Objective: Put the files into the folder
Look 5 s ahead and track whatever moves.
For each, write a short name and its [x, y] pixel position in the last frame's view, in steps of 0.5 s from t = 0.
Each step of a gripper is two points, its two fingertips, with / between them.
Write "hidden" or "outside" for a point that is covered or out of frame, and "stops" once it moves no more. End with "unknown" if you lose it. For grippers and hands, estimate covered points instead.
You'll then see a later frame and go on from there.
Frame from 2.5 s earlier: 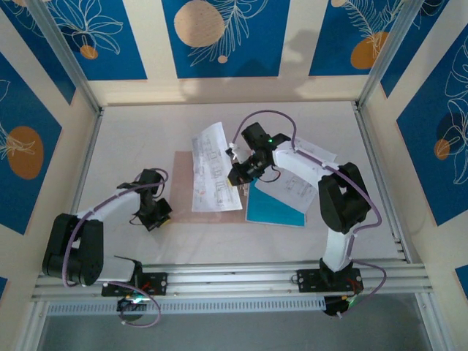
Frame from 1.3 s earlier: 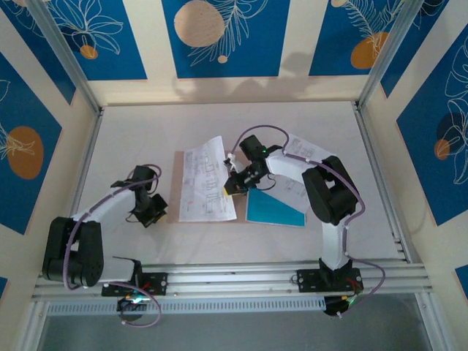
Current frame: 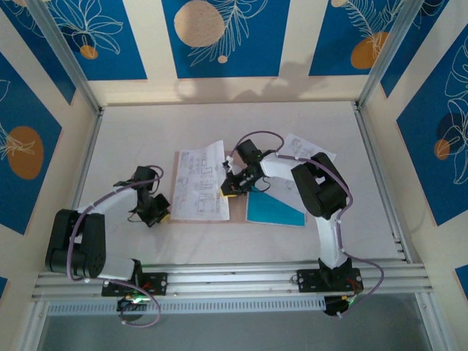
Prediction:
pinkish-brown clip folder: [238, 187] [239, 188] [240, 188] [241, 188] [241, 188] [241, 188] [243, 187] [246, 185] [249, 183] stops
white sheet with printed drawings: [200, 183] [200, 185] [200, 187] [200, 188] [201, 189] [201, 189] [205, 189] [209, 188] [213, 187] stops
white sheet with drawings and red stamp: [296, 173] [296, 172] [296, 170] [295, 170] [295, 170] [295, 170] [297, 167] [299, 164] [302, 161] stops
teal sheet: [276, 189] [277, 188] [278, 187] [279, 186] [279, 186] [279, 186] [281, 184] [284, 180] [288, 177] stops
robot's left gripper: [167, 217]/[167, 217] [167, 217]/[167, 217] [167, 217]/[167, 217] [168, 217]/[168, 217] [170, 213]/[170, 213] [189, 200]/[189, 200] [212, 211]/[212, 211] [226, 208]/[226, 208] stops
robot's right gripper: [222, 195]/[222, 195] [219, 197]/[219, 197] [219, 198]/[220, 198] [218, 198]/[218, 198] [217, 198]/[226, 199] [240, 184]/[248, 187] [250, 190]/[251, 190] [255, 185]/[256, 185] stops

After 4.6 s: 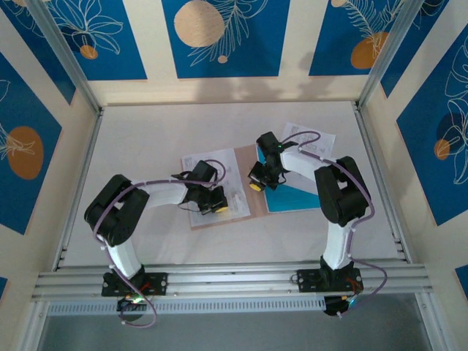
pinkish-brown clip folder: [250, 182] [250, 182] [252, 183] [251, 182] [251, 181] [251, 181] [250, 181] [247, 183] [244, 185] [240, 186] [238, 186]
white sheet with printed drawings: [214, 186] [214, 186] [215, 186] [215, 186] [215, 185] [215, 185] [214, 186] [211, 187] [206, 187] [201, 185] [200, 185]
white sheet with drawings and red stamp: [303, 159] [303, 159] [304, 160] [304, 159] [303, 158] [303, 157] [302, 158] [299, 160] [296, 165] [293, 170] [292, 171]
teal sheet: [289, 176] [289, 176] [290, 177] [290, 176] [290, 175] [290, 174] [288, 175] [286, 177] [283, 181] [278, 186] [277, 186]
robot's left gripper: [227, 208]/[227, 208] [227, 208]/[227, 208] [226, 208]/[226, 208] [223, 209]/[223, 209] [223, 209]/[223, 209] [223, 209]/[223, 209] [223, 209]/[223, 209] [221, 210]/[221, 210] [212, 211]/[212, 211] [204, 208]/[204, 208] [230, 203]/[236, 201]
robot's right gripper: [254, 187]/[255, 187] [256, 188]/[257, 189] [257, 189]/[258, 190] [259, 192]/[260, 192] [260, 191]/[260, 191] [263, 178]/[263, 179] [258, 161]/[272, 172] [245, 165]/[255, 179] [236, 146]/[244, 159] [240, 142]/[249, 155] [281, 174]/[285, 184]

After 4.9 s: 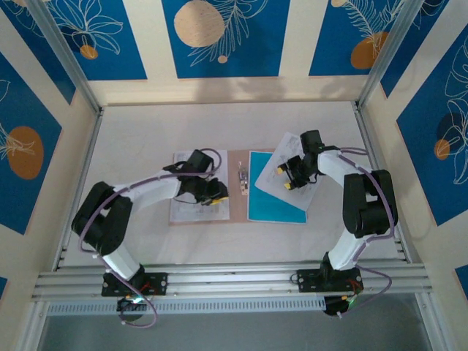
white sheet with drawings and red stamp: [292, 171] [292, 171] [292, 172] [291, 177] [290, 184] [289, 188] [289, 190] [287, 190] [283, 189] [279, 187] [278, 185]
robot's left gripper: [222, 200]/[227, 198] [245, 215]/[252, 212] [252, 215]/[252, 215] [251, 214]/[254, 212] stops
robot's right gripper: [280, 173]/[285, 183] [280, 176]/[284, 184] [281, 181]/[284, 187] [280, 191]/[284, 196] [274, 200]/[280, 204] [278, 207]/[284, 210] [283, 176]/[288, 180] [281, 169]/[286, 172] [273, 171]/[277, 174] [267, 168]/[271, 171] [264, 167]/[269, 169]

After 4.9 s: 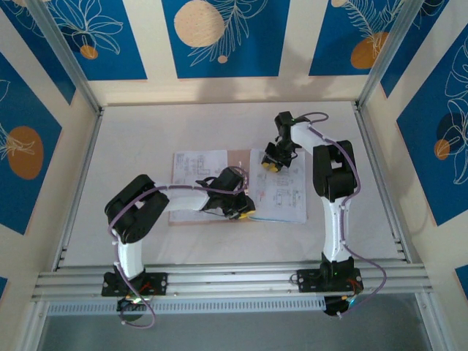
robot's left gripper: [250, 214]/[254, 212] [250, 214]/[253, 212] [251, 214]/[251, 214] [254, 212]/[254, 212] [250, 211]/[250, 211] [251, 213]/[251, 213] [248, 214]/[253, 210] [242, 212]/[247, 208] [215, 205]/[215, 205] [208, 209]/[208, 209] [208, 209]/[208, 209]
robot's right gripper: [265, 167]/[269, 170] [264, 167]/[269, 169] [262, 167]/[269, 170] [268, 146]/[281, 153] [272, 156]/[284, 163] [271, 155]/[283, 162] [271, 156]/[283, 163] [262, 155]/[270, 159] [246, 154]/[247, 154] [241, 159]/[242, 159] [238, 161]/[239, 162]

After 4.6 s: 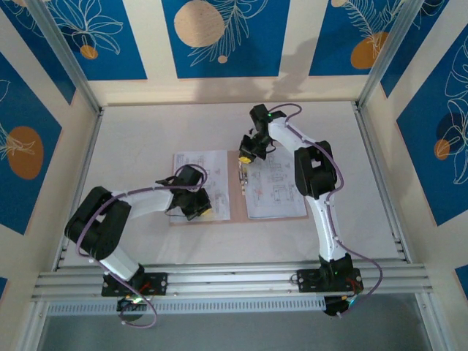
pinkish-brown clip folder: [238, 186] [239, 185] [240, 185] [245, 182] [254, 178] [258, 176] stops
white sheet with printed drawings: [200, 185] [201, 185] [202, 185] [210, 186] [222, 187] [229, 188] stops
white sheet with drawings and red stamp: [273, 182] [274, 181] [275, 181] [279, 175] [286, 165] [289, 158] stops
robot's left gripper: [208, 209]/[208, 209] [208, 209]/[208, 209] [209, 209]/[209, 209] [225, 207]/[225, 207] [244, 207]/[244, 207] [251, 207]/[251, 207] stops
robot's right gripper: [241, 160]/[242, 161] [238, 161]/[238, 162] [241, 169]/[241, 169] [264, 168]/[267, 172] [266, 163]/[270, 170] [266, 164]/[270, 170] [269, 163]/[271, 168] [268, 163]/[270, 166] stops

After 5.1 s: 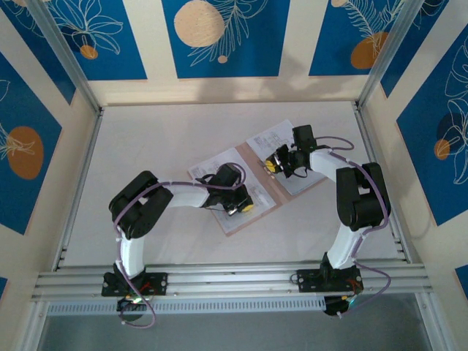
pinkish-brown clip folder: [259, 175] [259, 175] [259, 175] [259, 175] [249, 176] [246, 179] [242, 182] [239, 182] [236, 181] [234, 180] [231, 179]
white sheet with printed drawings: [231, 189] [231, 189] [231, 189] [231, 189] [222, 189] [217, 191] [213, 194] [211, 195] [210, 196] [209, 197] [206, 196]
white sheet with drawings and red stamp: [289, 157] [288, 157] [288, 156] [288, 156] [281, 158] [277, 162] [273, 165] [269, 165] [265, 163] [261, 161] [258, 159]
robot's left gripper: [252, 206]/[252, 206] [252, 206]/[252, 206] [252, 207]/[252, 207] [252, 207]/[252, 207] [241, 207]/[241, 207] [229, 215]/[229, 215] [228, 215]/[228, 215] [228, 215]/[228, 215] [227, 216]/[227, 216] [226, 209]/[230, 206] [231, 197]/[232, 196]
robot's right gripper: [267, 163]/[268, 165] [270, 168]/[271, 169] [272, 172]/[273, 173] [272, 173]/[272, 174] [263, 176]/[263, 176] [257, 185]/[257, 185] [257, 185]/[258, 185] [257, 185]/[257, 185] [252, 184]/[252, 184] [250, 182]/[251, 183] [247, 181]/[247, 181]

